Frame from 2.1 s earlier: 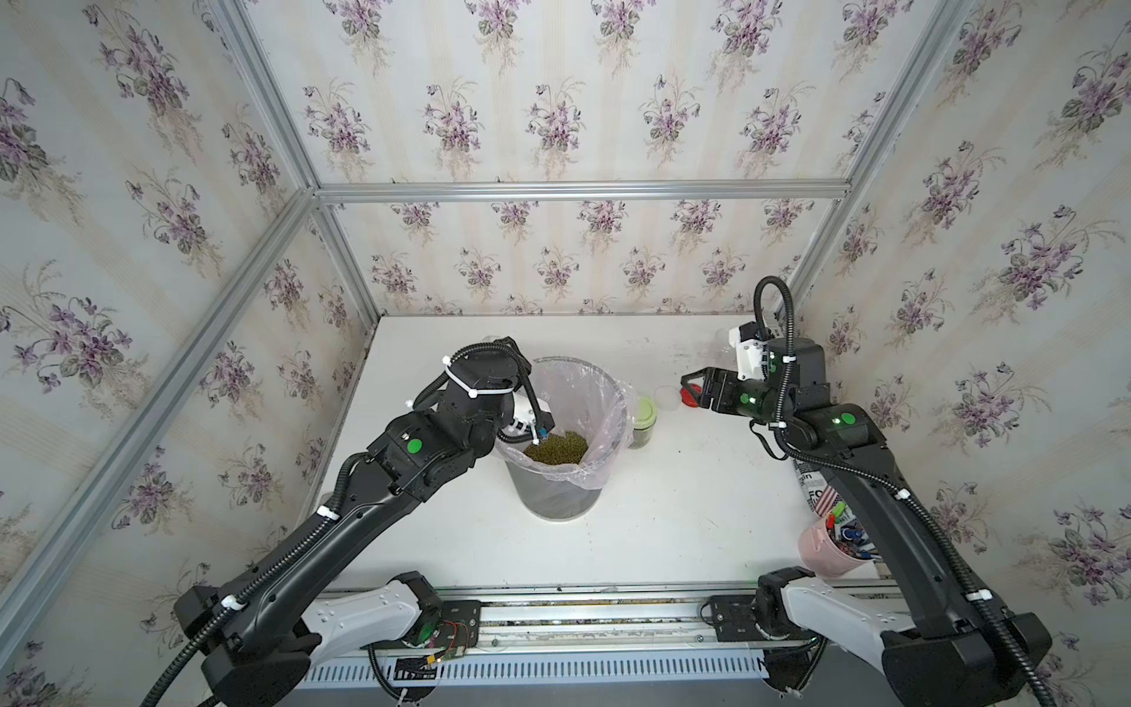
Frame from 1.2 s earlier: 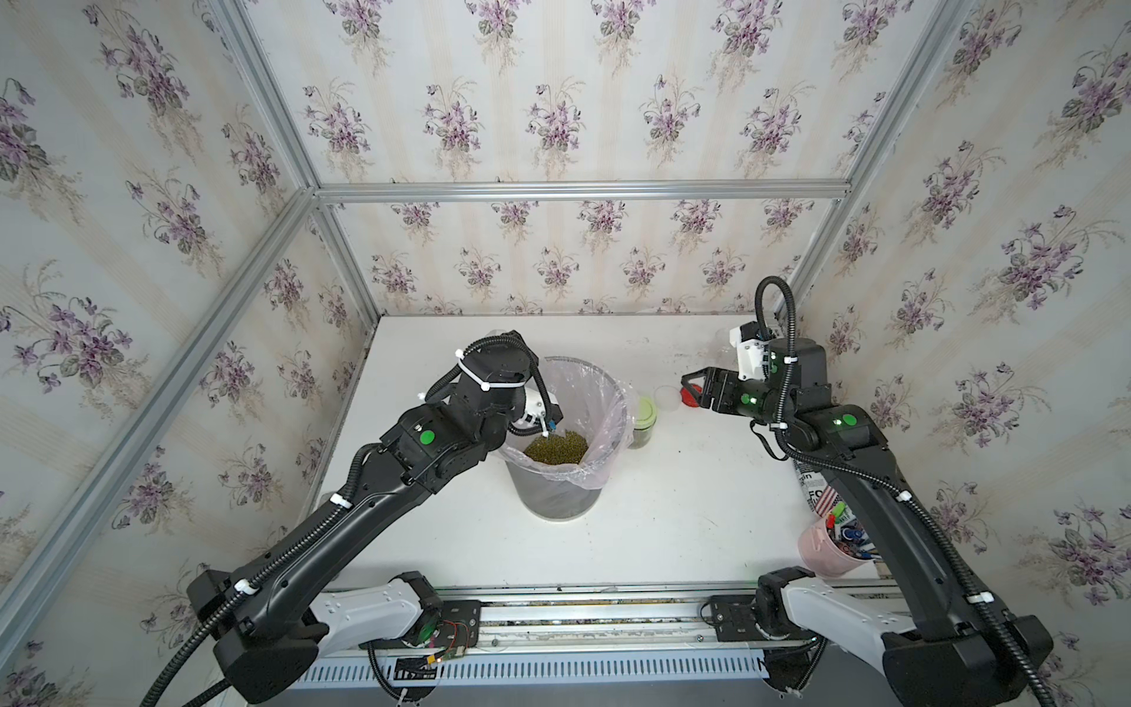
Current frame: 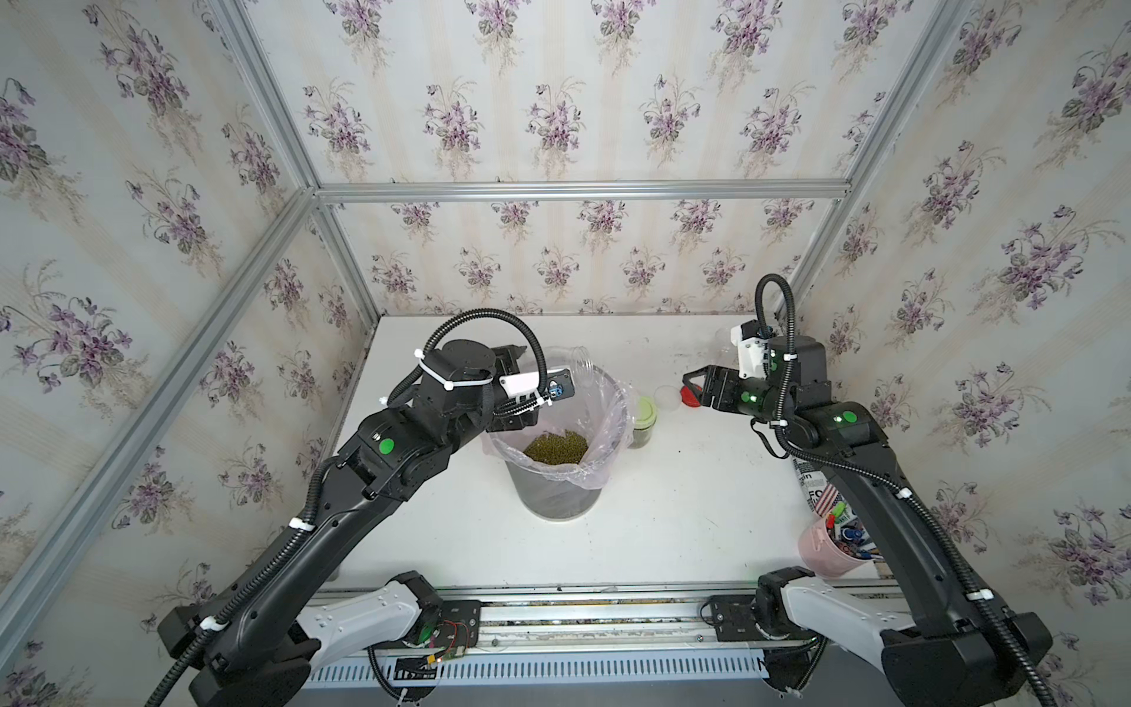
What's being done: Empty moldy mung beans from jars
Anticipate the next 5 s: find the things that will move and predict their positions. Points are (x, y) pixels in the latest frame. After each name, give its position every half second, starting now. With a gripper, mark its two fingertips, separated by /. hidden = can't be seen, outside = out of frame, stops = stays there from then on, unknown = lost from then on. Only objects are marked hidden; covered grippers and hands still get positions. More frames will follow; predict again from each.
empty clear plastic jar: (551, 376) (544, 366) (539, 361) (545, 364) (548, 364) (549, 362) stops
robot's right gripper: (687, 378)/(715, 383) (684, 376)/(712, 382) (671, 372)/(699, 376) (658, 356)/(687, 353) (631, 354)/(658, 345) (606, 367)/(627, 351) (599, 374)/(618, 356) (599, 379)/(617, 359) (591, 387)/(606, 364) (576, 399)/(587, 373) (562, 379)/(577, 353)

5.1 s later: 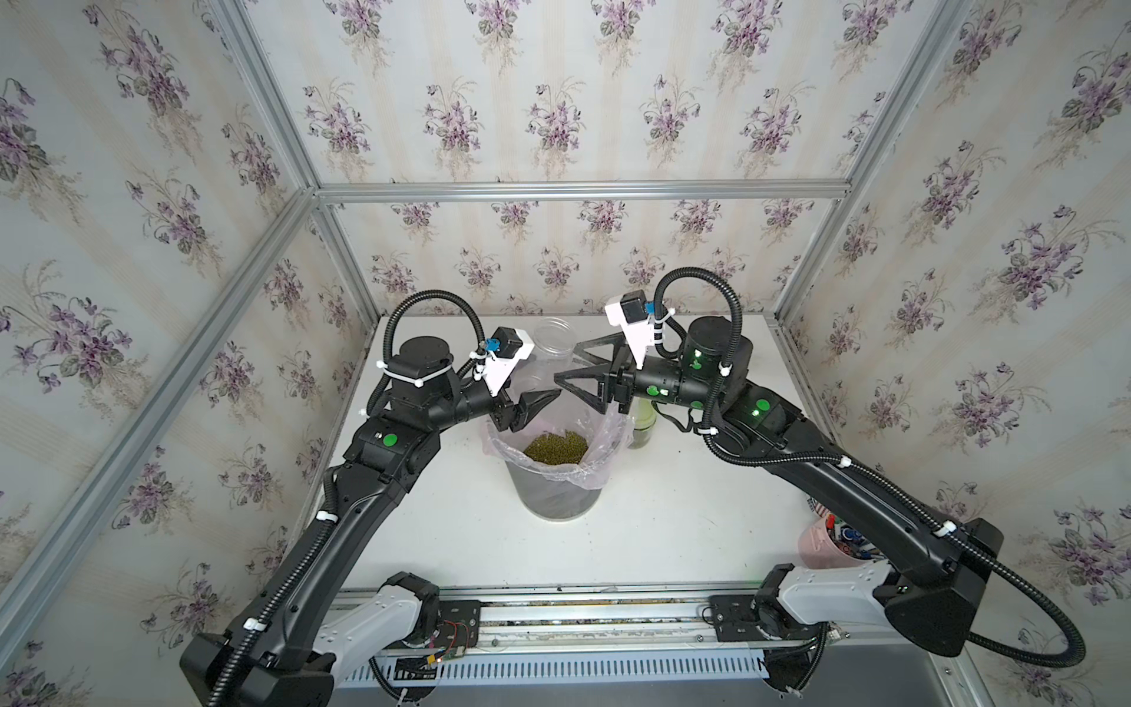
empty clear plastic jar: (544, 355) (544, 355) (545, 355) (545, 356) (553, 349) (567, 336) (587, 323) (636, 313) (692, 316) (721, 331) (736, 347)
robot's left gripper: (537, 358)/(558, 391) (539, 358)/(560, 392) (539, 358)/(561, 392) (539, 358)/(561, 392) (532, 351)/(563, 394) (527, 348)/(560, 389) (510, 341)/(550, 374) (498, 335)/(543, 361) (491, 332)/(538, 356) stops
robot's right gripper: (557, 376)/(573, 350) (544, 371)/(559, 345) (532, 366)/(546, 341) (532, 364)/(544, 343) (532, 366)/(544, 344) (544, 354)/(564, 334) (567, 327)/(594, 310) (618, 310)/(650, 300) (673, 314)/(708, 312) (706, 325)/(741, 331) (723, 335)/(756, 344)

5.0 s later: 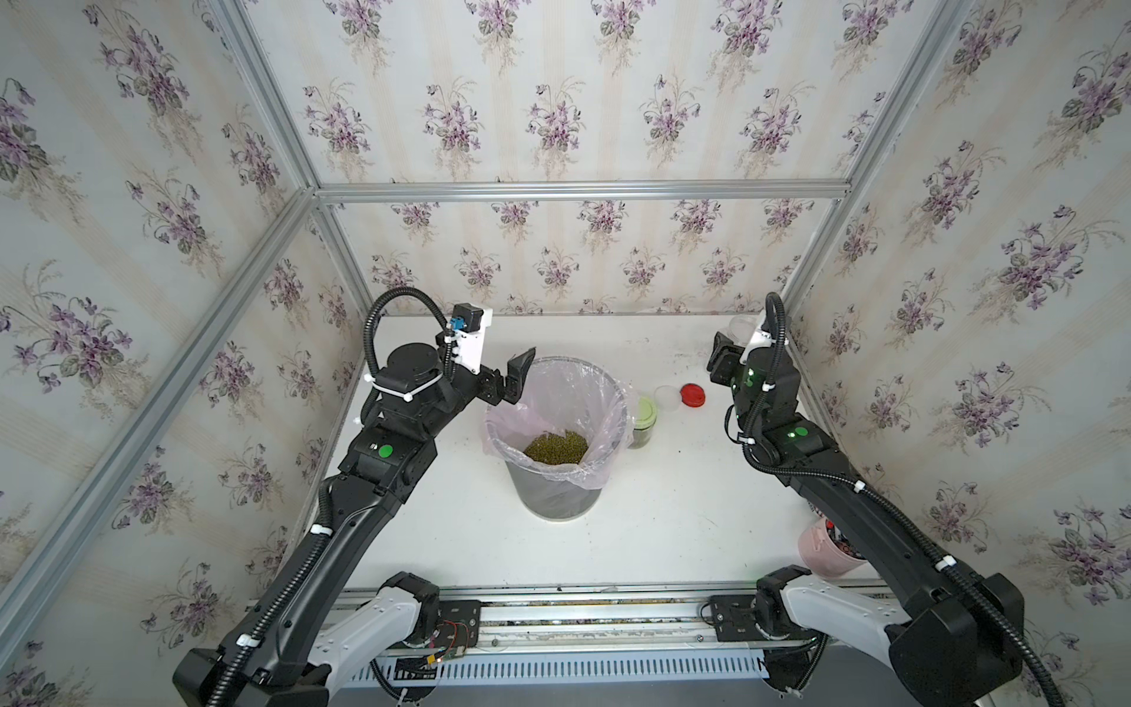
empty clear plastic jar: (735, 346) (739, 360) (739, 375) (739, 382) (738, 382) (732, 385) (730, 393) (727, 401) (720, 410) (699, 431) (687, 441)
robot's right gripper: (721, 336)/(754, 345) (725, 346)/(756, 357) (729, 370)/(756, 383) (731, 368)/(758, 381) (727, 367)/(754, 378) (718, 361)/(744, 371) (717, 376)/(744, 386) (717, 384)/(743, 394) (707, 390)/(733, 400) (681, 421)/(705, 431) (671, 429)/(700, 440)

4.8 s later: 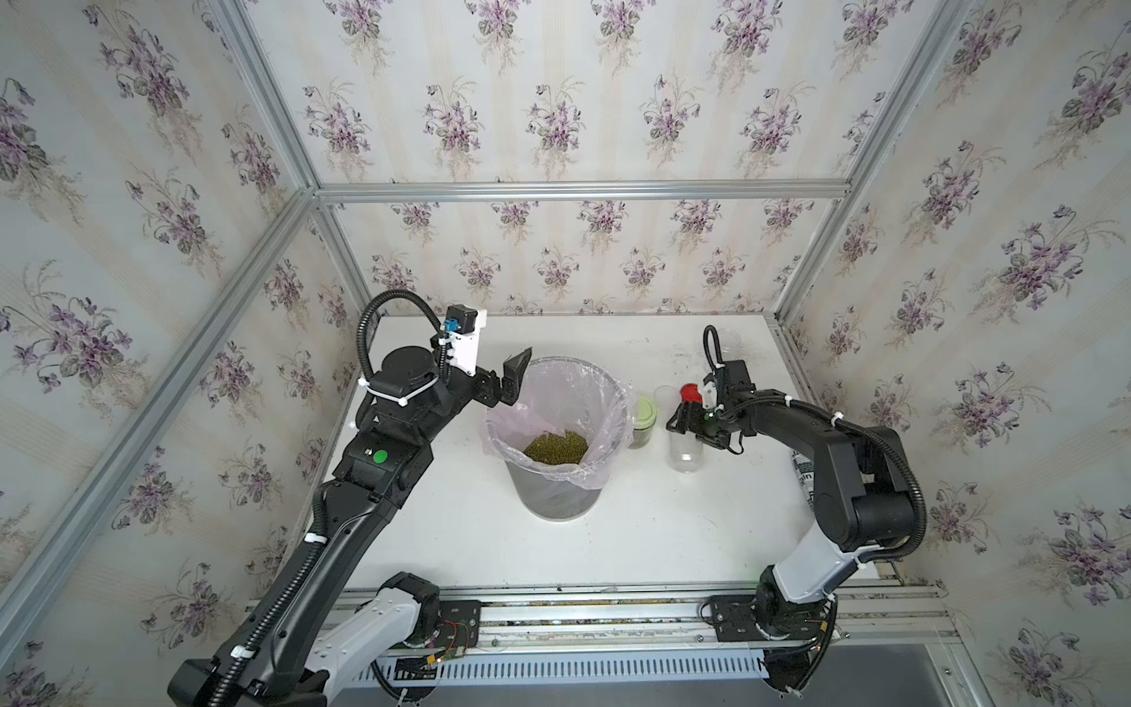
robot's right gripper: (670, 428)/(696, 438) (672, 425)/(704, 438) (677, 420)/(716, 434) (685, 380)/(723, 392) (651, 381)/(690, 382) (631, 401)/(672, 397) (621, 401)/(662, 396) (620, 402)/(661, 398) (620, 408)/(660, 404) (616, 415)/(656, 411) (618, 417)/(656, 413)

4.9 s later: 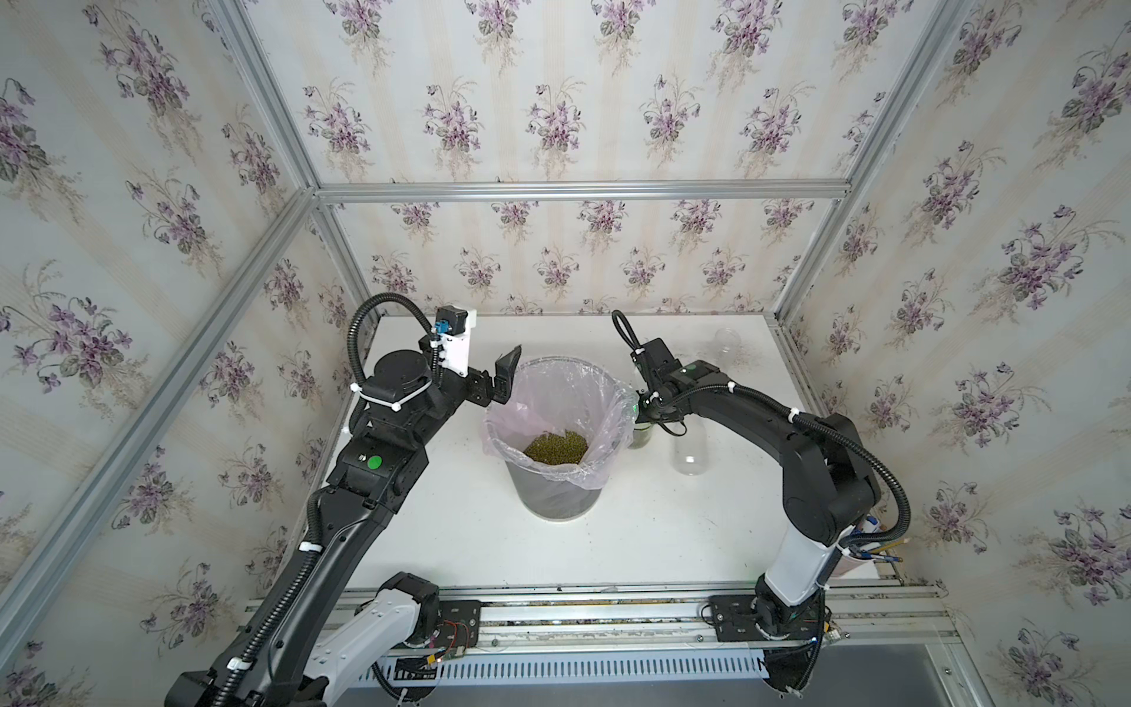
mung bean jar with green lid: (640, 421) (640, 421) (644, 417) (656, 404) (672, 378) (672, 343) (653, 329) (620, 329) (586, 340) (566, 350) (557, 355)
robot's left gripper: (467, 331)/(518, 349) (466, 331)/(517, 349) (465, 331)/(517, 348) (463, 330)/(515, 345) (429, 323)/(485, 322) (433, 305)/(490, 310) (461, 307)/(514, 337) (496, 325)/(537, 371) (531, 351)/(555, 406) (524, 344)/(553, 397) (524, 343)/(555, 393)
robot's right gripper: (618, 417)/(656, 413) (621, 418)/(654, 414) (624, 420)/(657, 416) (639, 398)/(673, 397) (659, 372)/(695, 375) (665, 331)/(701, 335) (653, 316)/(684, 320) (626, 317)/(651, 318) (582, 333)/(604, 329) (568, 343)/(593, 336) (555, 352)/(582, 343)

